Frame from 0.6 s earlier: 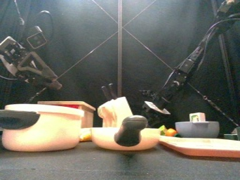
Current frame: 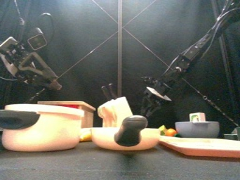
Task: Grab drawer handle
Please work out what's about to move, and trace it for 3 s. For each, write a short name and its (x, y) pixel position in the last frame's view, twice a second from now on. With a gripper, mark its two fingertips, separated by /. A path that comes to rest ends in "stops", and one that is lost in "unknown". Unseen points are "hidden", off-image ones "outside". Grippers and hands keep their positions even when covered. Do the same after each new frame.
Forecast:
left gripper: (61, 87)/(59, 89) (62, 81)/(61, 89) (63, 78)/(60, 91) (61, 85)/(52, 98) (59, 92)/(43, 104) (60, 99)/(40, 108) (62, 105)/(40, 111)
right gripper: (145, 117)/(143, 116) (133, 95)/(131, 94) (119, 79)/(117, 78) (101, 85)/(99, 83) (83, 90)/(81, 89) (74, 98)/(72, 97) (74, 103)/(73, 102)

